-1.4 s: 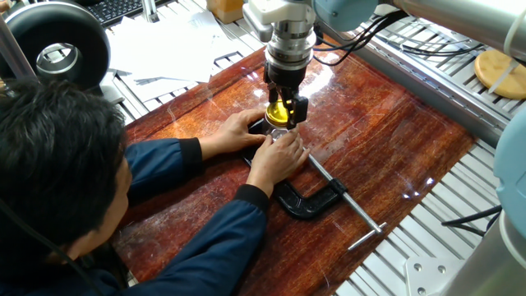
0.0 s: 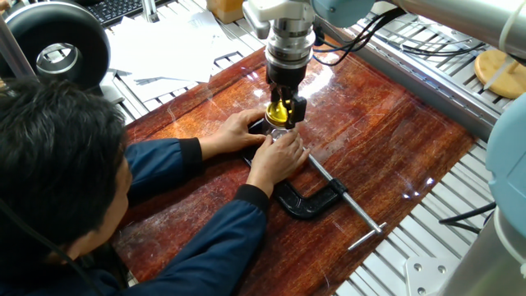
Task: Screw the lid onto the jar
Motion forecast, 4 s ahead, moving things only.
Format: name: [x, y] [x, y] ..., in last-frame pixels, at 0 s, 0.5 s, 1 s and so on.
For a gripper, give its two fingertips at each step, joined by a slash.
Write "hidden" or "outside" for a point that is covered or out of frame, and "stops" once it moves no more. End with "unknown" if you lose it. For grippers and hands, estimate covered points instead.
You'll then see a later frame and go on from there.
gripper: [289, 127]/[276, 105] [287, 127]/[277, 105] [284, 128]/[280, 108] [280, 130]/[280, 111] [281, 129]/[285, 112] [270, 128]/[283, 105] [267, 126]/[281, 102] [261, 111]/[269, 99] [262, 83]/[263, 83]

